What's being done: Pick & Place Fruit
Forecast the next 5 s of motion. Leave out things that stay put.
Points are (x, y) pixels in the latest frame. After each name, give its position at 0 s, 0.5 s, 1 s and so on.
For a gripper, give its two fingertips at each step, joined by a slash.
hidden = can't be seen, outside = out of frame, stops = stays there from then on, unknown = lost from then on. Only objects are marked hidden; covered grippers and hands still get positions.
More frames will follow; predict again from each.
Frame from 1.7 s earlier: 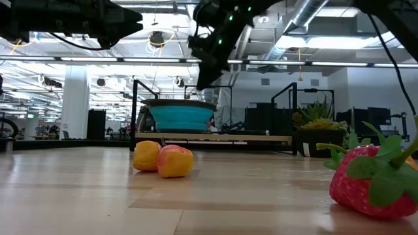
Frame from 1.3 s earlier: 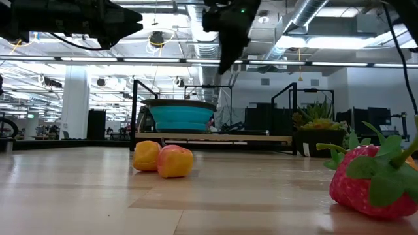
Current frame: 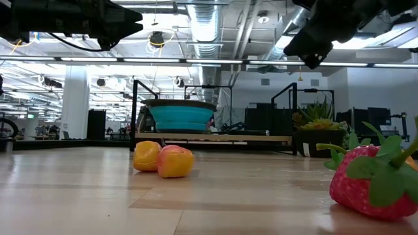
robot's left gripper: (143, 26)/(142, 17) (143, 26)/(142, 17) (143, 26)/(142, 17) (143, 26)/(142, 17) (143, 26)/(142, 17) (143, 26)/(142, 17) (143, 26)/(142, 17) (143, 26)/(143, 17) (143, 26)/(142, 17) (143, 26)/(142, 17) (143, 33)/(143, 26)
robot's right gripper: (284, 51)/(284, 51) (322, 59)/(322, 59) (362, 59)/(362, 59) (361, 78)/(361, 78) (368, 115)/(368, 115) (372, 112)/(372, 112) (350, 98)/(350, 98) (358, 98)/(358, 98) (364, 85)/(364, 85) (371, 88)/(371, 88) (359, 80)/(359, 80)

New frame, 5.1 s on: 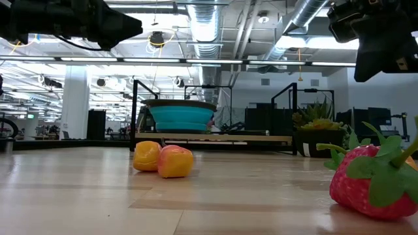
robot's left gripper: (143, 30)/(142, 24) (141, 27)/(141, 26) (127, 23)/(127, 23) (121, 29)/(121, 29) (118, 34)/(118, 33) (118, 32)/(118, 32) (118, 32)/(118, 32) (118, 32)/(118, 32) (118, 33)/(118, 32) (119, 36)/(119, 36) (121, 41)/(120, 41)
robot's right gripper: (359, 80)/(359, 80) (358, 81)/(358, 81) (352, 73)/(352, 73) (346, 65)/(346, 65) (321, 62)/(321, 62) (331, 94)/(339, 105) (359, 119)/(388, 134) (364, 134)/(402, 145) (365, 134)/(406, 146) (362, 164)/(408, 175) (379, 168)/(407, 174)

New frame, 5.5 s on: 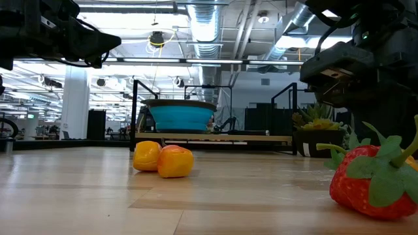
orange-red toy peach: (401, 171) (330, 122) (260, 74) (220, 61) (195, 70) (187, 94) hidden hidden hidden hidden hidden
robot's left gripper: (121, 41)/(120, 41) (121, 38)/(120, 38) (121, 36)/(120, 35) (120, 31)/(120, 30) (122, 31)/(122, 31) stops
robot's right gripper: (385, 168)/(400, 171) (340, 111)/(349, 117) (253, 71)/(258, 79) (218, 55)/(221, 61) (185, 65)/(188, 68) (183, 97)/(186, 99) (190, 102)/(197, 104) (189, 86)/(196, 89) (191, 83)/(191, 83) (182, 80)/(182, 80) (154, 71)/(154, 71)

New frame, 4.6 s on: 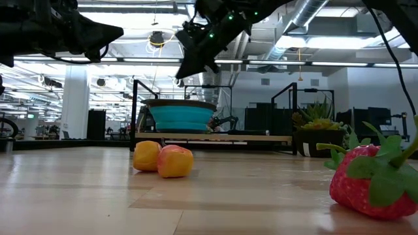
robot's right gripper: (176, 77)/(176, 77) (151, 72)/(151, 72) (160, 70)/(160, 70) (199, 54)/(199, 54) (220, 47)/(220, 47) (237, 34)/(237, 34) (258, 32)/(258, 32) (290, 25)/(290, 25) (355, 68)/(355, 68) outside outside

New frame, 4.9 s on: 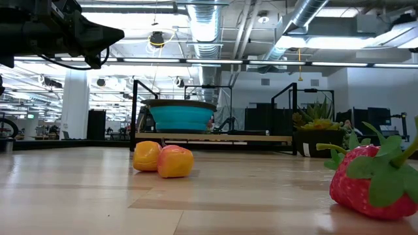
red toy strawberry: hidden hidden hidden hidden hidden hidden hidden hidden (371, 41) (283, 51) (195, 62)
robot's right gripper: outside outside outside outside outside outside outside outside (327, 38)/(331, 45) (206, 39)/(211, 43) (189, 61)/(193, 63)

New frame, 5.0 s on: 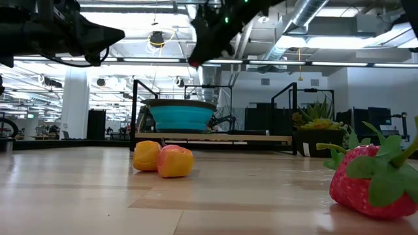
red toy strawberry: (195, 62) (190, 84) (187, 98) hidden hidden hidden hidden hidden hidden hidden hidden
robot's right gripper: (189, 61)/(193, 63) (184, 81)/(188, 84) (185, 81)/(193, 85) (205, 74)/(205, 75) (224, 52)/(224, 53) (252, 29)/(252, 30) (259, 8)/(259, 8) outside outside outside outside

